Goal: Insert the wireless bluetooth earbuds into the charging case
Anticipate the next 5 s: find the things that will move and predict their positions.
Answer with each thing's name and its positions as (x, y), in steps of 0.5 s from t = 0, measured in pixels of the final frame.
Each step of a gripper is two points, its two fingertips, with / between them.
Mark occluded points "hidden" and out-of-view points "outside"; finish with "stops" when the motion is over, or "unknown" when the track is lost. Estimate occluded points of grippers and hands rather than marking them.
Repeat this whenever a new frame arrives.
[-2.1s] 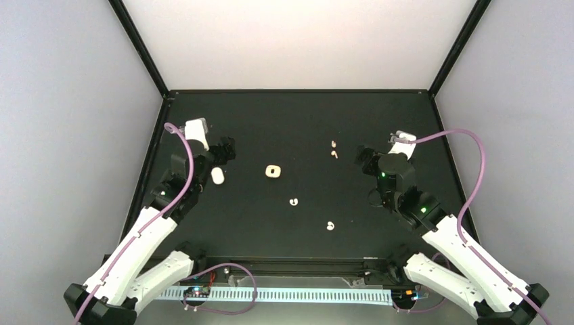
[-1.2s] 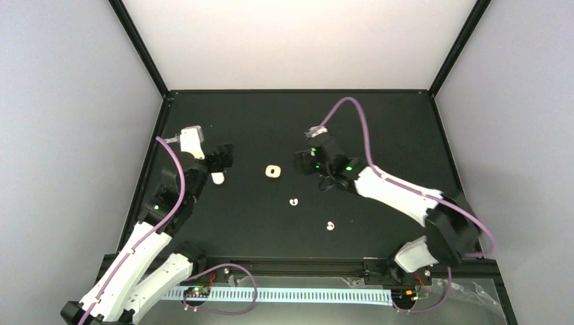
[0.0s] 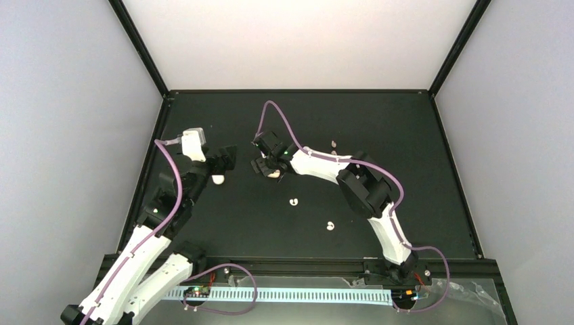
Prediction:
cream earbud charging case: (273, 171) (273, 171) hidden hidden hidden hidden (302, 180) (309, 188) hidden hidden hidden
left gripper: (225, 147)/(236, 146) (227, 147)/(238, 147) (229, 147)/(239, 147) (229, 147)/(240, 147) (230, 148)/(241, 148) (231, 148)/(242, 149) (253, 155)/(259, 160) (286, 180)/(289, 187) (298, 183)/(299, 191) (305, 184)/(305, 192) (307, 185)/(307, 193)
right gripper: (259, 176)/(253, 162) (263, 180)/(255, 168) (268, 183)/(260, 170) (268, 181)/(262, 170) (275, 184)/(269, 172) (288, 188)/(282, 176) (302, 189)/(301, 178) (308, 195)/(308, 184) (305, 196)/(305, 186) stops

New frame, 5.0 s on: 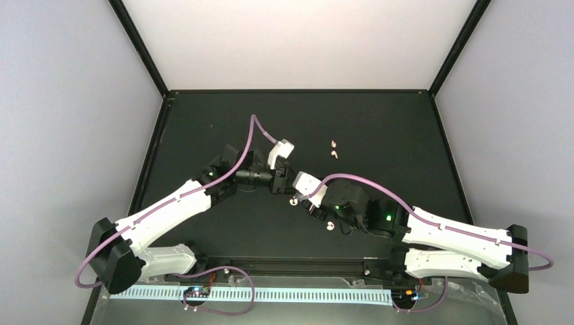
cream earbud charging case: hidden hidden hidden (276, 170) (280, 179) (286, 186) (288, 190) stops
left gripper: (307, 185)/(307, 193) (307, 186)/(307, 192) (290, 177)/(292, 185) (274, 168)/(277, 177) (279, 176)/(281, 186) (285, 183)/(286, 193) (287, 187)/(287, 198) stops
right gripper: (301, 197)/(301, 186) (300, 198)/(303, 183) (304, 187)/(319, 167) (308, 175)/(334, 150) (306, 190)/(328, 156) (301, 197)/(319, 162) (297, 198)/(312, 164) (295, 198)/(309, 164) (297, 197)/(312, 165) (299, 190)/(317, 158) (304, 179)/(325, 152)

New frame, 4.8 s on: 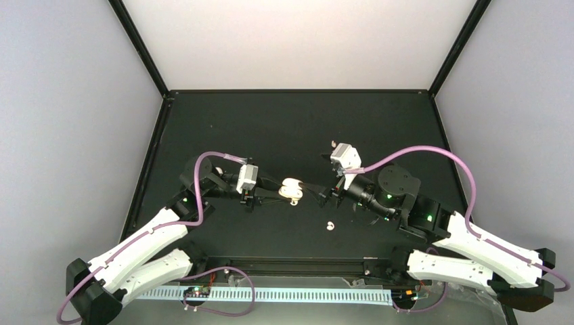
cream earbud charging case: (291, 189) (289, 189) (283, 192) (277, 195) (275, 196) stops
left gripper: (289, 189)/(289, 198) (287, 189)/(287, 198) (281, 191)/(281, 202) (276, 195)/(276, 206) (274, 195)/(274, 207) stops
right gripper: (300, 185)/(321, 154) (311, 168)/(333, 147) (326, 168)/(338, 155) (331, 164)/(336, 152) (329, 156)/(335, 141) (326, 155)/(332, 140) (325, 156)/(329, 140) (326, 154)/(329, 140) (326, 152)/(329, 140) (325, 152)/(326, 141) (324, 154)/(325, 144)

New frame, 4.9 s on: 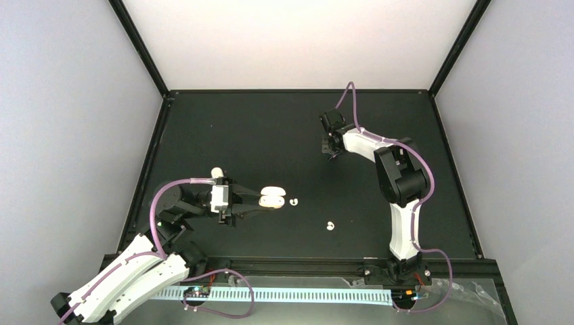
right gripper: (324, 153)/(325, 143) (324, 162)/(324, 153) (323, 170)/(322, 160) (323, 178)/(321, 168) (323, 178)/(321, 166) (324, 169)/(324, 157) (324, 161)/(326, 147) (324, 155)/(326, 141) (332, 144)/(336, 131) (338, 136)/(345, 123) (332, 156)/(335, 142)

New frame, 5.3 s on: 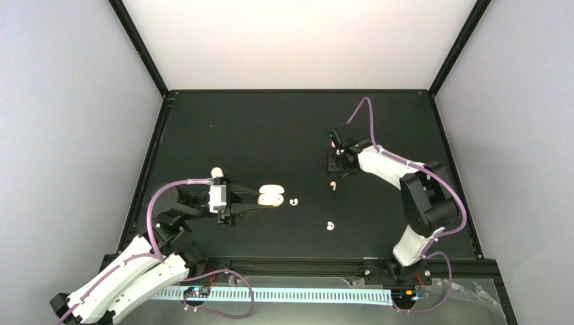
cream earbud charging case: (271, 196) (271, 196) (271, 196) (271, 196) (271, 196) (271, 196) (270, 193) (269, 189) (271, 181) (275, 171) (275, 165)
cream stemmed earbud: (334, 186) (334, 186) (334, 186) (334, 186) (334, 186) (334, 186) hidden hidden (329, 143) (309, 155) (293, 162)
left gripper: (270, 195)/(270, 207) (270, 195)/(270, 207) (270, 195)/(270, 207) (270, 195)/(270, 207) (270, 195)/(270, 207) (270, 195)/(270, 207) (269, 193)/(270, 204) (268, 190)/(270, 200) (270, 183)/(272, 192) (273, 174)/(276, 183) (273, 168)/(277, 177)
right gripper: (328, 171)/(328, 155) (326, 177)/(324, 164) (326, 179)/(323, 167) (326, 180)/(322, 170) (326, 180)/(323, 173) (326, 180)/(323, 173) (329, 166)/(326, 160) (332, 148)/(331, 142) (328, 144)/(328, 138) (309, 159)/(309, 151) (292, 168)/(293, 159)

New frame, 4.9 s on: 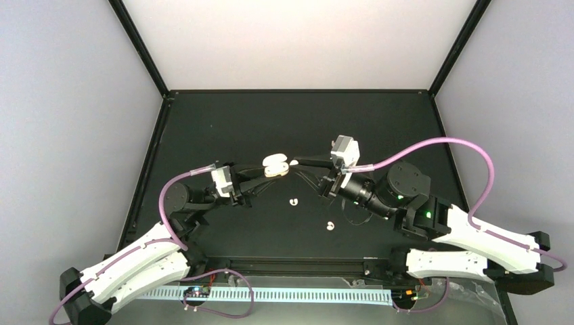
cream stemmed earbud: (294, 162) (289, 162) (285, 161) (284, 160) (283, 159) (283, 160) (283, 161) (282, 161) (282, 161) (285, 163) (281, 225)
right gripper: (293, 168)/(294, 159) (288, 167)/(290, 158) (284, 167)/(286, 158) (282, 165)/(285, 156) (281, 163)/(284, 155) (280, 165)/(284, 157) stops

